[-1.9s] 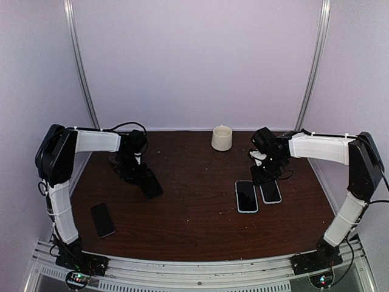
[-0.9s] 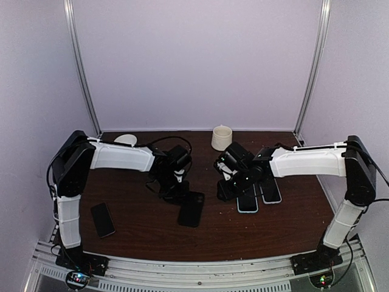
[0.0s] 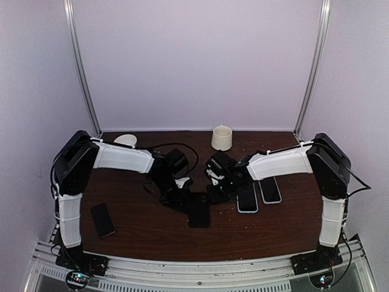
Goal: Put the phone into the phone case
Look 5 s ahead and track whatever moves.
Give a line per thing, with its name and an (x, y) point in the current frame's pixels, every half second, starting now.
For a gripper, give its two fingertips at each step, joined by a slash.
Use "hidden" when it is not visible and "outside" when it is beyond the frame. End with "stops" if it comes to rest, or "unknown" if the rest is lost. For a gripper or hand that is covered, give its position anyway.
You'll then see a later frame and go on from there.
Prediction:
black smartphone: (103, 220) (103, 220) (103, 220) (103, 220) (103, 220) (103, 220) (103, 220) (105, 220) (145, 211) (175, 205) (175, 206)
robot's left gripper: (187, 213)/(187, 213) (189, 209)/(189, 209) (192, 204)/(192, 204) (160, 194)/(171, 194) (86, 227)/(108, 218) (94, 223)/(114, 211) (94, 227)/(114, 217) (97, 227)/(114, 219) (146, 212)/(163, 208) (164, 208)/(186, 204) (139, 184)/(160, 178)
robot's right gripper: (210, 201)/(214, 200) (215, 205)/(220, 204) (221, 209)/(226, 208) (227, 205)/(235, 202) (229, 201)/(241, 195) (227, 201)/(244, 194) (227, 200)/(244, 193) (227, 200)/(244, 192) (229, 200)/(245, 192) (226, 197)/(242, 189) (189, 187)/(208, 180)

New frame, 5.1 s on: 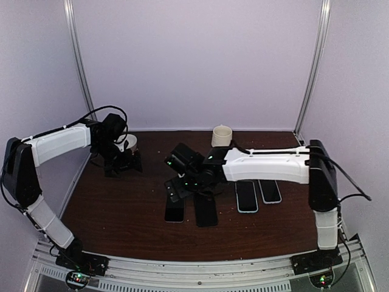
black smartphone: (175, 206) (175, 206) (178, 207) (179, 207) (179, 207) (181, 206) (191, 206) (206, 206) stops
robot's left gripper: (122, 177)/(143, 172) (120, 184)/(141, 179) stops
robot's right gripper: (170, 192)/(194, 182) (162, 212)/(182, 198) (171, 218)/(193, 204) (168, 211)/(190, 201) (170, 207)/(189, 199) (170, 207)/(187, 201) (177, 193)/(196, 187) (192, 200)/(211, 195) (193, 197)/(212, 192) (194, 200)/(214, 195) (196, 204)/(216, 199)

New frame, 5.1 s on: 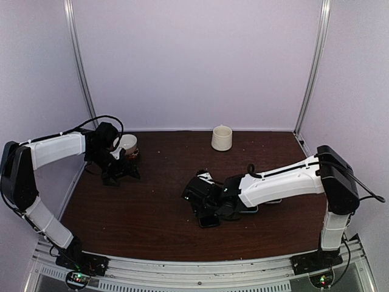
robot's left gripper: (120, 185)/(139, 178) (120, 185)/(139, 177) (120, 185)/(139, 177) (120, 185)/(139, 177) (120, 185)/(139, 178) (120, 185)/(139, 178) (120, 186)/(139, 178) (120, 186)/(139, 178) (119, 183)/(138, 176) (126, 145)/(147, 150) (129, 153)/(149, 153)
robot's right gripper: (196, 205)/(216, 199) (197, 208)/(216, 203) (198, 211)/(222, 204) (203, 204)/(221, 199) (217, 218)/(221, 217) (219, 220)/(219, 220) (217, 221)/(225, 219) (199, 207)/(209, 203) (199, 211)/(209, 206) (195, 172)/(221, 161) (184, 194)/(209, 183)

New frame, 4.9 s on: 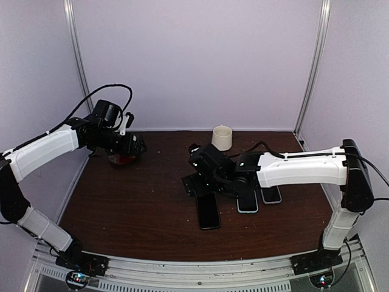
black phone case: (208, 211) (208, 211) (209, 211) (209, 210) (206, 207) (192, 189) (187, 186) (186, 182) (187, 186) (187, 201) (186, 196)
black smartphone: (208, 211) (208, 211) (209, 211) (209, 210) (206, 207) (192, 189) (187, 186) (186, 182) (187, 186) (187, 201) (186, 196)
robot's left gripper: (126, 150)/(147, 150) (132, 155)/(151, 154) (133, 155)/(152, 154) (134, 156)/(152, 155) (136, 158)/(155, 156) (166, 165)/(178, 162) (170, 167)/(176, 166) (174, 168)/(176, 167) (177, 173)/(178, 173) (177, 189)/(177, 191) (175, 187)/(176, 190)
robot's right gripper: (186, 185)/(211, 174) (192, 218)/(216, 206) (199, 221)/(223, 212) (202, 218)/(220, 213) (202, 219)/(219, 212) (187, 198)/(204, 187) (182, 196)/(199, 184) (182, 193)/(200, 180) (182, 198)/(205, 181) (204, 195)/(218, 171) (191, 192)/(197, 172)

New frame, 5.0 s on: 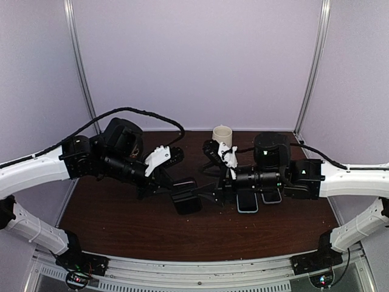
black phone case: (186, 196) (186, 198) (186, 201) (187, 194) (195, 171) (202, 163) (207, 185) (210, 197) stops
black smartphone: (186, 196) (186, 198) (186, 201) (187, 194) (195, 171) (202, 163) (207, 185) (210, 197) stops
robot's left gripper: (175, 187)/(176, 190) (176, 189)/(176, 191) (175, 190)/(175, 193) (173, 184)/(174, 187) (165, 158)/(167, 188) (159, 149)/(167, 177) (156, 150)/(168, 174) (155, 150)/(168, 174) (155, 149)/(167, 173) (153, 148)/(167, 172) (118, 143)/(140, 149)
robot's right gripper: (191, 191)/(197, 172) (189, 189)/(190, 184) (190, 192)/(191, 183) (192, 194)/(193, 191) (202, 177)/(202, 176) (208, 154)/(209, 154) (211, 191)/(212, 191) (215, 194)/(225, 194) (218, 206)/(222, 205) (222, 209)/(223, 208) (259, 153)/(277, 154)

